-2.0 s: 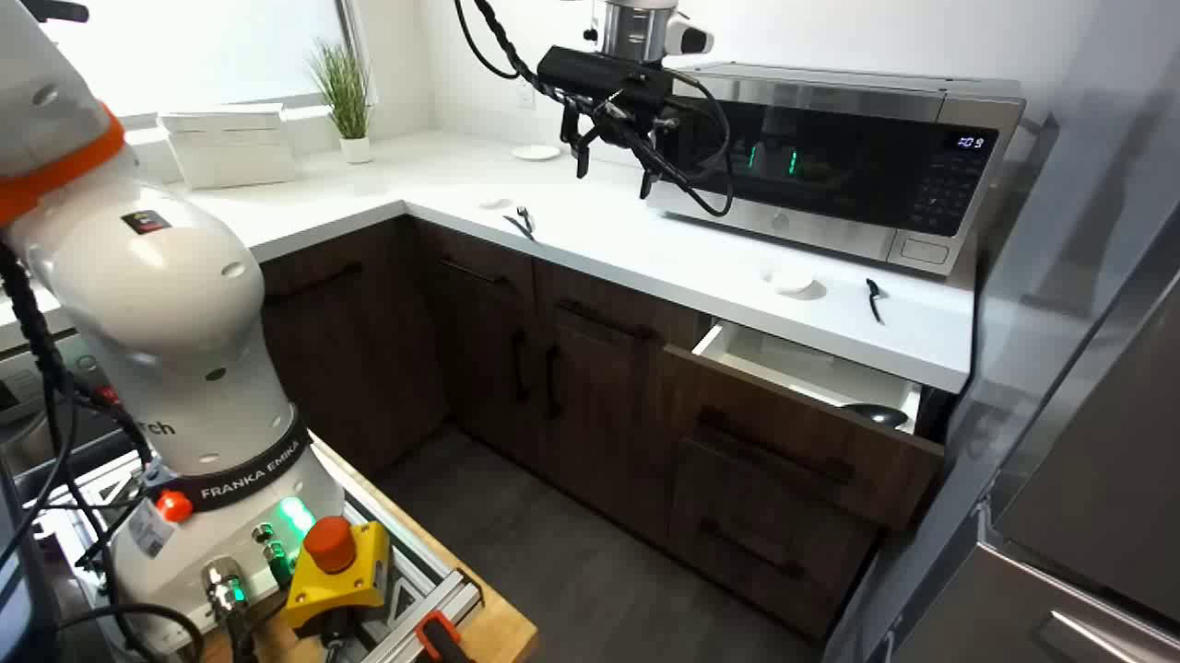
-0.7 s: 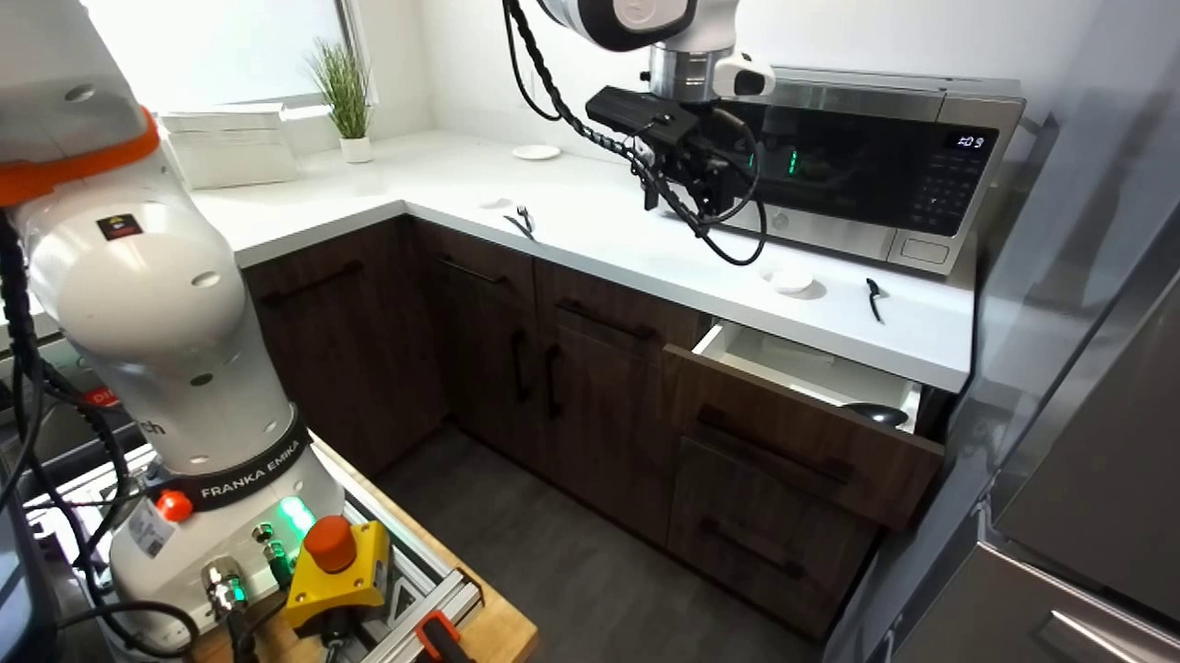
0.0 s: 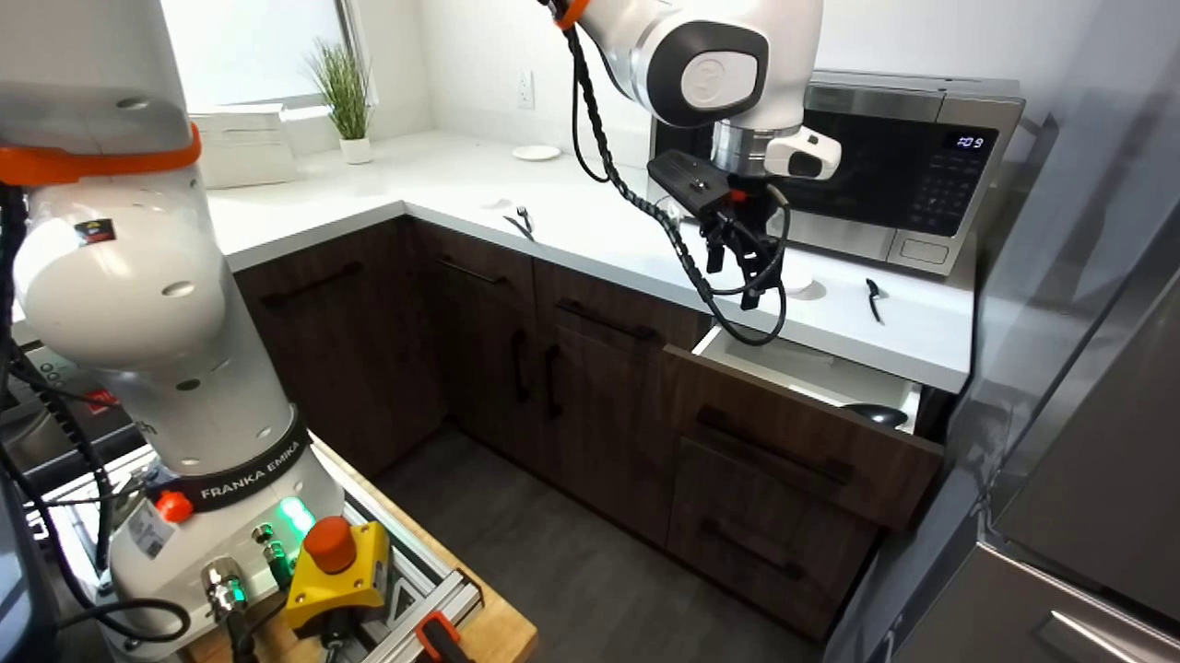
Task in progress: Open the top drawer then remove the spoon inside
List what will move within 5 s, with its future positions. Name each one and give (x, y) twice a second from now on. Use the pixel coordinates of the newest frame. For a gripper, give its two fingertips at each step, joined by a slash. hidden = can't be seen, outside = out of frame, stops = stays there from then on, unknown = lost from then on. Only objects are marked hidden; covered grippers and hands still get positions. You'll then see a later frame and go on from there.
dark wooden drawer with white interior: (802, 418) (802, 418) (802, 419) (802, 420) (796, 427) (796, 427) (796, 427) (796, 427) (796, 427) (795, 432) (783, 454)
large black serving spoon: (826, 405) (826, 405) (826, 406) (826, 407) (820, 416) (820, 416) (820, 416) (820, 416) (820, 416) (817, 423) (802, 456)
gripper: (748, 307)/(714, 274) (764, 324)/(748, 291) (770, 384)/(777, 352) (762, 412)/(791, 389) (737, 404)/(782, 399) (740, 380)/(785, 377) (723, 390)/(758, 384) (719, 393)/(753, 388) (709, 386)/(741, 380) (708, 409)/(740, 404) (746, 452)/(780, 448)

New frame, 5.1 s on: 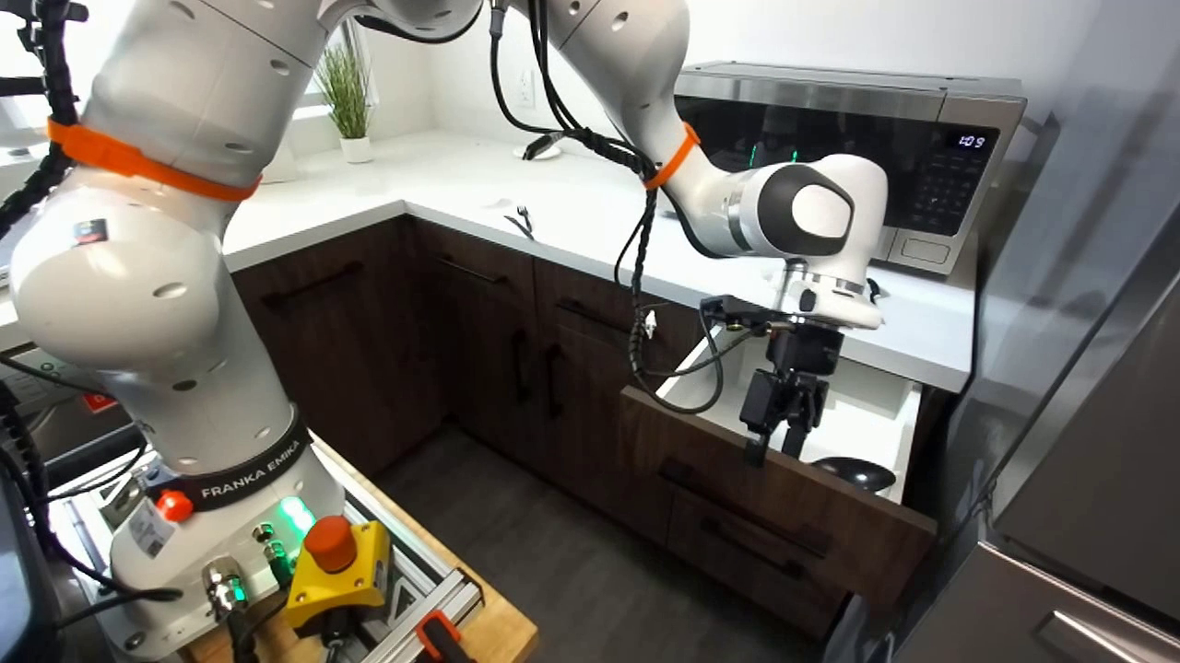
dark wooden drawer with white interior: (782, 457) (776, 466) (769, 475) stops
large black serving spoon: (800, 460) (794, 476) (788, 491) stops
gripper: (754, 464)/(787, 460) (786, 508)/(814, 499) (741, 344)/(770, 346) (738, 326)/(765, 327) (799, 335)/(797, 330) (878, 411)/(863, 400) (886, 433)/(874, 420) (841, 497)/(844, 469) (803, 506)/(810, 474) (792, 483)/(798, 452) (785, 473)/(790, 445)

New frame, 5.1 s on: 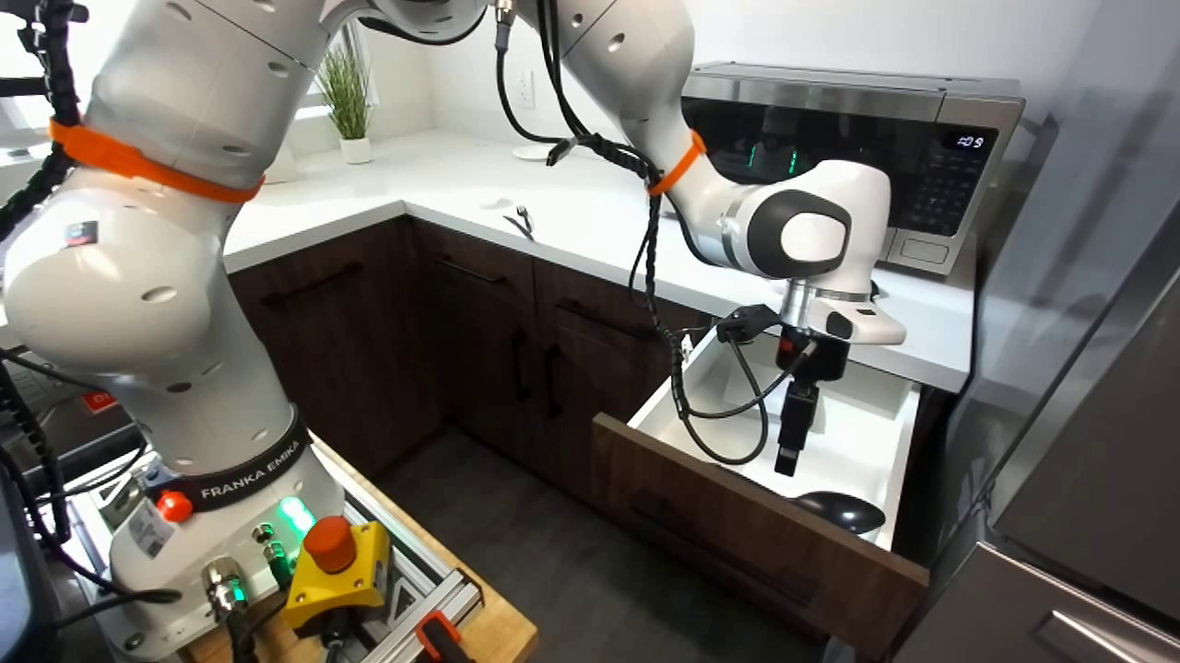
large black serving spoon: (785, 497) (785, 497) (785, 497) (785, 498) (787, 497) (793, 491) (802, 467) (805, 398) (783, 321) (761, 286) (728, 263)
gripper: (786, 472)/(790, 444) (799, 470)/(802, 442) (827, 484)/(831, 455) (852, 501)/(856, 472) (858, 521)/(861, 505) (856, 511)/(857, 507) (882, 468)/(883, 465) (887, 387)/(888, 384) (849, 288)/(851, 285) (842, 281)/(844, 279) (801, 254)/(803, 252)

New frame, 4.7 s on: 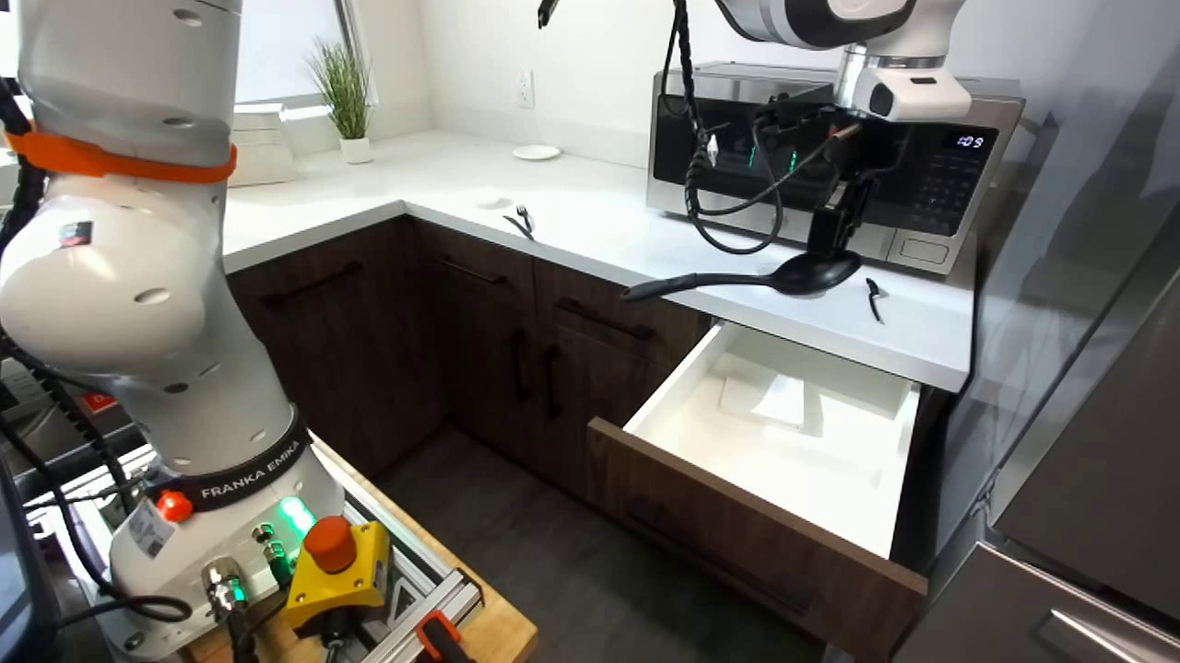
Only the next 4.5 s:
large black serving spoon: (756, 280) (703, 248) (670, 228) (665, 225) (652, 219) (645, 220) (651, 233) stops
gripper: (829, 269)/(831, 267) (762, 244)/(764, 243) (734, 233)/(737, 232) (717, 232)/(720, 232) (677, 225)/(681, 225) (687, 234)/(691, 234) (690, 237)/(694, 237) (688, 239)/(707, 238) (734, 197)/(780, 189) (820, 184)/(889, 173)

